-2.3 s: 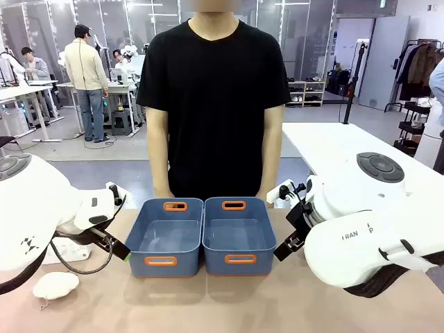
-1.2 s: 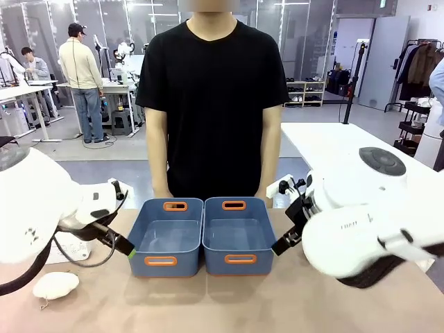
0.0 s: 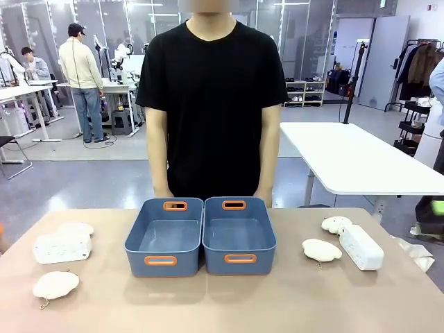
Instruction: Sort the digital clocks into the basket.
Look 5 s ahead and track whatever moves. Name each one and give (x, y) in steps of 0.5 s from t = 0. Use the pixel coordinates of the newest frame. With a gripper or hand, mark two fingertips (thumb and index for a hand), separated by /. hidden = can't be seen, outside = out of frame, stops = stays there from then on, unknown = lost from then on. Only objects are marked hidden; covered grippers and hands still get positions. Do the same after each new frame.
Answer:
white plush keychain: (337, 225) (337, 225) (337, 225) (336, 226) (329, 222) (296, 184) (222, 160) (190, 203) (166, 236) stops
hand on the left: (173, 207)/(167, 215) (174, 207)/(168, 215) (179, 206)/(173, 215) (186, 205)/(179, 214) (195, 202)/(189, 212) (209, 196)/(203, 205) (221, 153)/(232, 182) (187, 176)/(189, 192) (158, 196)/(153, 202) (157, 203)/(152, 211) (160, 209)/(155, 217)
hand on the right: (254, 204)/(260, 213) (254, 203)/(260, 212) (290, 196)/(297, 204) (313, 214)/(328, 220) (316, 219)/(333, 229) (289, 178)/(298, 189) (223, 151)/(215, 169) (185, 188)/(182, 208) (159, 202)/(156, 222) outside outside
robot's right gripper: (420, 229)/(437, 208) outside stops

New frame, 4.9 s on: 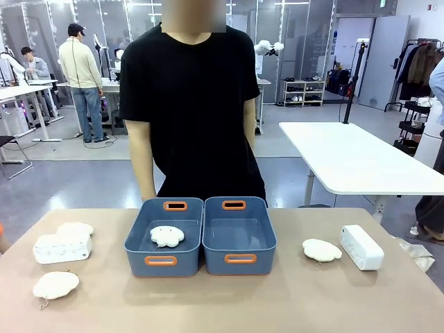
white digital clock: (62, 248) (62, 248) (62, 248) (62, 248) (62, 248) (62, 248) (62, 249) (61, 249) (61, 249) (61, 249) (53, 239)
white plush keychain: (76, 230) (76, 230) (76, 230) (76, 230) (76, 230) (76, 230) (83, 229) (92, 228) (125, 209) (171, 231) (173, 234)
hand on the left: (157, 210)/(151, 218) (176, 205)/(170, 214) (195, 197)/(190, 206) (194, 195)/(187, 199) (177, 197)/(171, 204) (125, 198)/(119, 203) (110, 211)/(96, 216) (105, 228)/(83, 232) (138, 202)/(117, 216) (185, 224)/(166, 239) (183, 215)/(169, 227)
hand on the right: outside (266, 203)/(270, 208) (266, 204)/(271, 213) (275, 208)/(281, 216) (266, 206)/(271, 214) (243, 205)/(248, 214) (238, 204)/(243, 212) (240, 202)/(244, 211) (248, 199)/(253, 210) (261, 200)/(266, 207) (257, 200)/(263, 207)
robot's left gripper: outside (25, 225)/(37, 200) (41, 244)/(53, 218) (44, 256)/(56, 233) (56, 261)/(66, 237) (58, 261)/(63, 249) (61, 254)/(62, 251) (58, 258)/(64, 245) (58, 258)/(64, 245) (58, 258)/(64, 245) (57, 254)/(62, 241)

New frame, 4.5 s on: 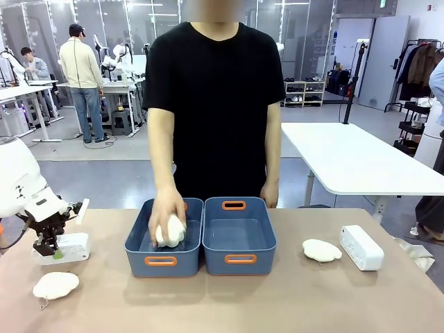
white digital clock: (61, 249) (53, 239) (45, 229) (38, 221) (79, 209) (156, 198) (220, 206) (236, 222) (237, 242) (237, 250) (237, 250)
white plush keychain: (171, 231) (173, 234) (176, 237) stops
hand on the left: (185, 224)/(166, 239) (183, 215)/(169, 227) (182, 205)/(172, 216) (172, 201)/(165, 209) (162, 205)/(156, 213) (173, 203)/(167, 212) (188, 200)/(182, 208) (205, 199)/(200, 207) (202, 200)/(196, 208) (195, 199)/(189, 208) (185, 198)/(179, 207)
hand on the right: (261, 200)/(266, 207) (257, 200)/(263, 207) (254, 199)/(260, 207) (250, 196)/(256, 205) (249, 195)/(256, 204) (256, 198)/(262, 206) (271, 204)/(275, 210) (281, 206)/(286, 212) (285, 206)/(291, 212) (290, 214)/(300, 223) (294, 228)/(310, 240)
robot's left gripper: (58, 258)/(64, 245) (57, 254)/(62, 241) (34, 233)/(41, 220) (36, 231)/(42, 218) (43, 231)/(50, 218) (158, 197)/(162, 185) (228, 212)/(228, 201) (235, 235)/(235, 224) (232, 239)/(232, 222) (225, 230)/(224, 212) (180, 205)/(176, 191)

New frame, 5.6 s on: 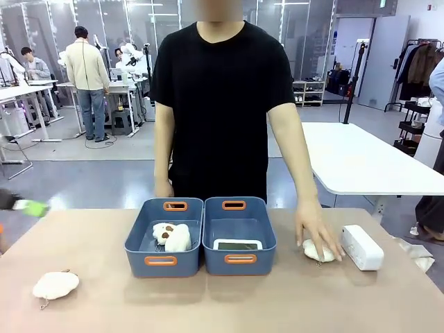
white plush keychain: (321, 250) (317, 250) (304, 234) (256, 173) (190, 213) (151, 237) stops
hand on the left: (173, 197)/(168, 206) (180, 195)/(174, 206) (187, 198)/(180, 209) (185, 198)/(180, 209) (177, 196)/(172, 206) (179, 196)/(173, 206) (188, 200)/(182, 209) (179, 204)/(173, 213) (187, 203)/(180, 211) (185, 196)/(180, 206) (130, 195)/(127, 200)
hand on the right: (299, 245)/(322, 260) (298, 248)/(315, 263) (291, 225)/(301, 248) (251, 161)/(250, 180) (185, 201)/(190, 214) (179, 208)/(184, 216) (250, 177)/(247, 181) (266, 185)/(265, 190) (276, 194)/(276, 200) (281, 205)/(286, 210) (273, 206)/(279, 214)
robot's left gripper: (42, 214)/(46, 213) outside outside stops
robot's right gripper: outside outside outside outside outside (437, 234)/(417, 231) (387, 236)/(360, 239) (382, 235)/(355, 238) (385, 239)/(357, 244) (370, 248)/(348, 250) (360, 252)/(350, 253)

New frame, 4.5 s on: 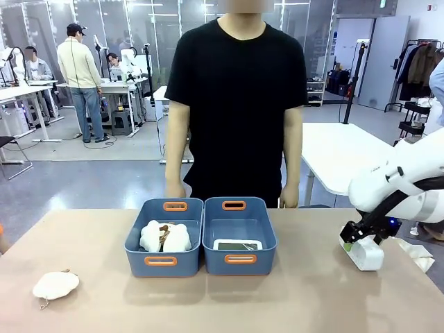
white digital clock: (361, 248) (359, 248) (343, 224) (303, 203) (263, 202) (250, 216) (245, 224) (241, 224) stops
white plush keychain: (56, 285) (56, 285) (56, 285) (69, 276) (98, 245) (120, 211) (149, 208) (177, 219) (184, 223) stops
hand on the left: (185, 196)/(180, 206) (130, 195)/(127, 200) (96, 246)/(67, 257) (91, 269)/(67, 282) (113, 246)/(100, 257) (129, 214)/(117, 223) (161, 210)/(148, 219) (189, 210)/(177, 219) (185, 193)/(177, 200) (177, 194)/(172, 201) (170, 201)/(165, 210)
hand on the right: (281, 205)/(286, 210) (273, 206)/(279, 214) (257, 198)/(263, 207) (247, 194)/(252, 202) (252, 192)/(257, 200) (264, 193)/(269, 201) (268, 199)/(273, 206) (273, 206)/(278, 211) (284, 206)/(288, 211) (274, 203)/(279, 210) (259, 200)/(264, 207)
robot's right gripper: (370, 248)/(348, 250) (360, 252)/(350, 253) (356, 243)/(342, 243) (300, 199)/(290, 196) (255, 211)/(244, 206) (259, 217)/(240, 209) (268, 208)/(248, 198) (364, 210)/(358, 184) outside outside outside

